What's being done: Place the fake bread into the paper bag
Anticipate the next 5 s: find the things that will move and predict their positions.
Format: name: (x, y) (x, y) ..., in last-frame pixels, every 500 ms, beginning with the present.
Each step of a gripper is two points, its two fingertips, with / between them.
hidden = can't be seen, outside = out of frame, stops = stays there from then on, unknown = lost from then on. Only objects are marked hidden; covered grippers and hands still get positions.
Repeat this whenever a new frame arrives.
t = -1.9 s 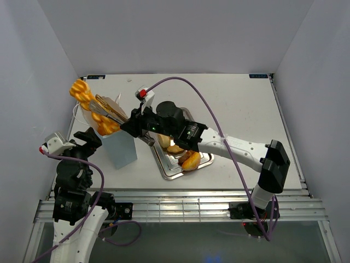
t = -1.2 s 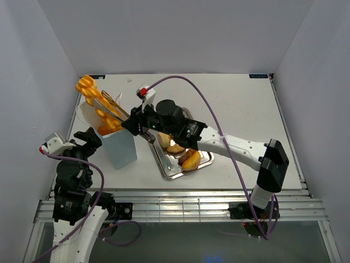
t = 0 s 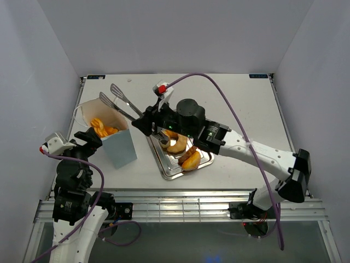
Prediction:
metal tongs: (134, 115) (175, 132) (207, 156) (214, 168) (211, 168) (208, 168) (207, 169) (206, 170) (204, 170) (202, 164) (205, 162)
robot's right gripper: (131, 122)/(139, 115) (174, 140)/(182, 134) (202, 160)/(210, 158) (207, 169)/(215, 169) (204, 170)/(211, 170) (201, 169)/(209, 169) (201, 171)/(208, 171) (203, 171)/(207, 172) (202, 172)/(203, 172) (196, 164)/(202, 163) (202, 164)/(209, 165)

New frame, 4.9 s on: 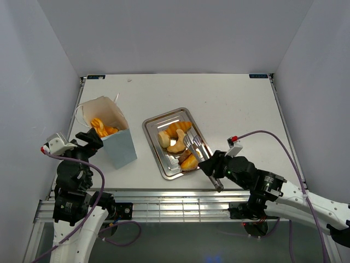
metal tongs: (204, 162) (208, 164) (209, 165) (204, 165) (202, 167) (199, 166) (192, 153) (190, 142) (169, 126) (147, 143) (135, 133)
brown-crusted bread slice: (187, 154) (188, 153) (187, 153) (187, 153) (187, 153) (185, 153) (173, 136) (170, 122) (140, 107) (116, 133) (103, 122)
pale round bun: (164, 139) (164, 139) (164, 139) (164, 139) (164, 139) (164, 140) (163, 140) (168, 143) (171, 145) stops
curved croissant: (179, 142) (179, 142) (179, 142) (179, 142) (179, 142) (177, 142) (174, 143) (184, 141) (196, 143) hidden (197, 144)
robot's right gripper: (198, 163)/(206, 163) (204, 165)/(212, 167) (203, 165)/(211, 167) (198, 165)/(206, 168) (198, 167)/(203, 169) (196, 167)/(199, 168) (188, 154)/(190, 154) (190, 147)/(192, 147) (168, 130)/(170, 128) (145, 151)/(146, 148) (135, 139)/(137, 137)

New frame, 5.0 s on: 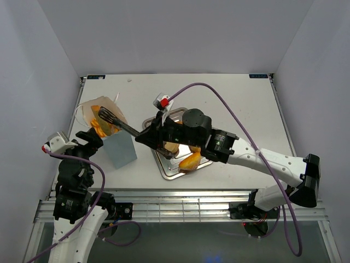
metal tongs: (135, 132) (138, 132) (135, 128) (145, 122) (178, 143) (192, 158) (189, 162) (185, 155) (174, 142) (160, 128) (144, 124)
brown-crusted bread slice: (102, 121) (111, 123) (108, 130) hidden hidden hidden hidden hidden hidden hidden hidden
pale round bun: (171, 145) (171, 145) (171, 145) (171, 145) (171, 145) (171, 145) (171, 145) (167, 138) (150, 125) (129, 112) (111, 111)
robot's right gripper: (135, 138)/(137, 136) (135, 138)/(140, 133) (133, 136)/(141, 128) (143, 131)/(149, 123) (179, 144)/(185, 140) (190, 163)/(198, 161) (184, 163)/(193, 160) (181, 159)/(185, 158) (192, 135)/(195, 134) (166, 131)/(169, 127) (144, 132)/(146, 128)

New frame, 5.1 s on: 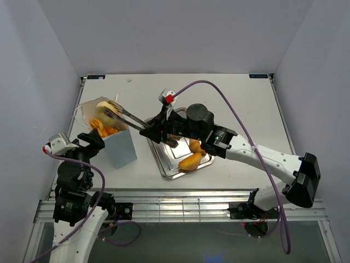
metal tongs: (139, 124) (135, 114) (159, 119) (193, 149) (202, 172) (201, 172) (198, 173) (198, 173) (198, 172) (198, 168) (196, 159)
pale round bun: (107, 112) (107, 130) (105, 135) stops
orange oval bread roll: (190, 162) (190, 162) (190, 162) (190, 162) (190, 162) (190, 162) (189, 162) (189, 162) hidden hidden (178, 146)
robot's right gripper: (139, 132)/(143, 126) (129, 121)/(136, 111) (158, 128)/(165, 119) (191, 155)/(199, 148) (199, 177)/(207, 170) (200, 179)/(208, 170) (196, 178)/(204, 167) (194, 178)/(201, 167) (196, 178)/(202, 166) (199, 174)/(202, 168) (192, 161)/(194, 158)

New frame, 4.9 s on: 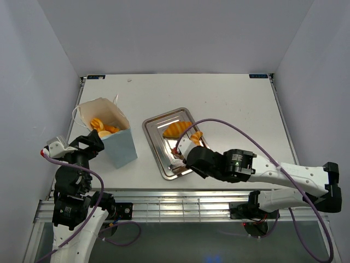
metal tongs: (200, 163) (174, 142) (141, 125) (128, 115) (121, 110) (129, 97) (184, 114) (220, 134) (230, 146) (230, 145) (227, 143)
orange oval bread roll: (183, 155) (153, 120) (119, 102) (105, 98) (108, 122) (111, 132) stops
robot's right gripper: (195, 166)/(197, 163) (179, 145)/(182, 142) (141, 130)/(144, 126) (128, 119)/(130, 116) (121, 122)/(126, 114) (128, 110)/(134, 100) (183, 109)/(194, 103) (219, 137)/(230, 137) (224, 146)/(236, 149) (224, 146)/(237, 149) (221, 139)/(236, 143)

